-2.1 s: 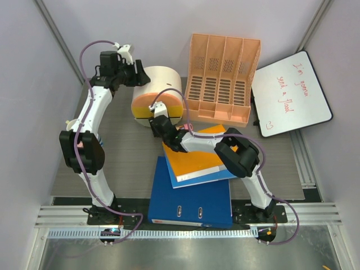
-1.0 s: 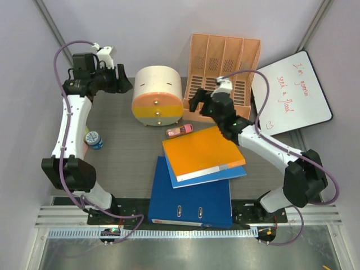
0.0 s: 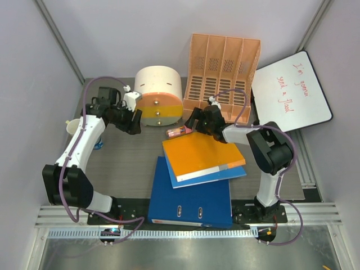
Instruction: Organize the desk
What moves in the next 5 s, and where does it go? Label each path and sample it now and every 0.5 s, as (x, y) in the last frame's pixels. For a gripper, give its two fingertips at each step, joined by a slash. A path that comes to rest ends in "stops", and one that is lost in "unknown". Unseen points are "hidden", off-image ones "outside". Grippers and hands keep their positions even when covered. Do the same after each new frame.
pink-capped tube: (179, 131) (176, 134) (179, 140) (180, 131) (178, 127) (178, 128) (179, 132) (181, 133) (184, 136) hidden (224, 94)
robot's right gripper: (186, 124)/(200, 129) (180, 127)/(191, 130) (183, 128)/(189, 131) (196, 118)/(196, 118) (187, 123)/(193, 124) (180, 123)/(192, 126) (179, 123)/(195, 129) (180, 128)/(187, 130) (183, 124)/(192, 124) (221, 98)/(231, 100) (209, 97)/(218, 97)

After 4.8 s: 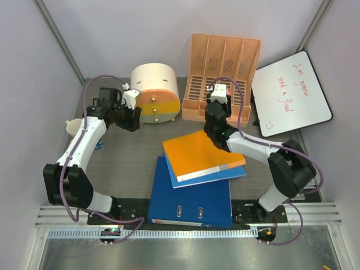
robot's right gripper: (219, 99)/(229, 100) (190, 85)/(199, 84) (188, 88)/(196, 87) (189, 88)/(197, 87) (188, 92)/(197, 91) (189, 101)/(201, 100) (188, 101)/(202, 99) (191, 63)/(203, 64) (188, 88)/(196, 88) (190, 94)/(198, 94) (187, 97)/(200, 97)

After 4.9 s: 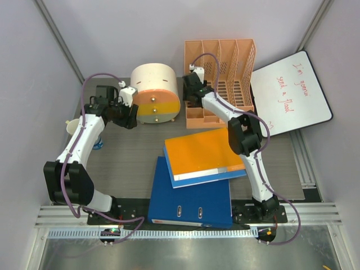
robot's right gripper: (188, 97)/(199, 97) (191, 100)/(197, 100) (189, 99)/(198, 99) (189, 101)/(197, 101) (189, 101)/(197, 102) (191, 102)/(195, 103) (191, 102)/(194, 103) (189, 103)/(196, 104) (192, 103)/(193, 103) (190, 104)/(196, 104) (190, 104)/(196, 104)

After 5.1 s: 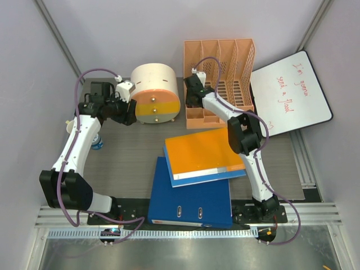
pink-capped tube: (192, 102) (191, 104) (189, 106) (189, 107) (192, 111) hidden hidden hidden hidden hidden (188, 109)
peach file organizer: (219, 83) (217, 84) (214, 85) (213, 86) (214, 88) stops
robot's left gripper: (126, 115)/(136, 119) (126, 115)/(136, 120) (126, 115)/(136, 119) (126, 114)/(136, 118) (126, 112)/(136, 116) (132, 109)/(141, 113) (180, 122)/(187, 130) (195, 127)/(202, 133) (193, 130)/(200, 136) (187, 122)/(195, 130) (160, 146)/(167, 155)
robot's right gripper: (190, 104)/(196, 104) (188, 105)/(195, 106) (187, 112)/(192, 112) (190, 109)/(190, 109) (199, 116)/(202, 116) (207, 108)/(213, 107) (239, 106)/(244, 107) (237, 122)/(240, 122) (223, 125)/(225, 125) (217, 122)/(235, 122) (232, 148)/(251, 155)

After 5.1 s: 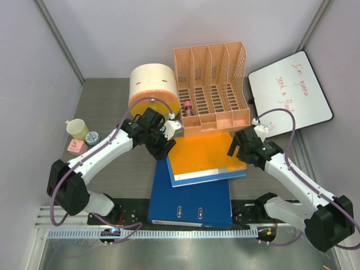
orange book: (205, 154) (205, 154) (205, 154) (205, 154) (205, 155) (203, 154) (197, 153) (194, 153) (192, 153) (190, 148) (196, 139)
robot's left gripper: (160, 149)/(166, 158) (166, 150)/(172, 158) (167, 152)/(171, 159) (172, 154)/(176, 161) (175, 155)/(179, 162) (181, 156)/(185, 163) (181, 155)/(185, 161) (182, 154)/(186, 161) (182, 154)/(186, 160) (182, 151)/(186, 159) (144, 75)/(163, 88)
robot's right gripper: (233, 153)/(252, 160) (234, 161)/(251, 172) (230, 160)/(245, 172) (231, 158)/(247, 170) (232, 154)/(247, 167) (232, 153)/(247, 165) (232, 152)/(235, 155) (229, 155)/(232, 158) (221, 154)/(229, 162) (225, 157)/(225, 157) (233, 116)/(233, 116)

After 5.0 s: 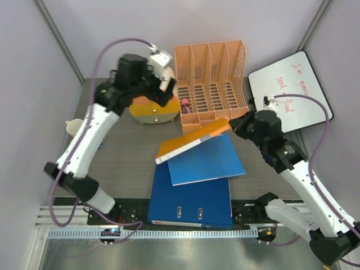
orange book: (193, 140) (229, 131) (226, 144) (210, 152) (208, 152) (208, 152) (209, 152) (213, 151) (214, 151) stops
robot's left gripper: (156, 83)/(174, 97) (136, 95)/(154, 106) (138, 103)/(155, 113) (139, 107)/(155, 116) (158, 138)/(169, 147) (164, 146)/(173, 156) (163, 152)/(172, 162) (169, 151)/(177, 161) stops
robot's right gripper: (232, 122)/(232, 122) (241, 85)/(241, 85) (248, 52)/(248, 52) (209, 105)/(230, 96) (228, 133)/(251, 137) (238, 157)/(255, 170) (240, 163)/(256, 177) (242, 162)/(255, 177) (243, 163)/(253, 176) (244, 162)/(249, 173) (246, 162)/(246, 163)

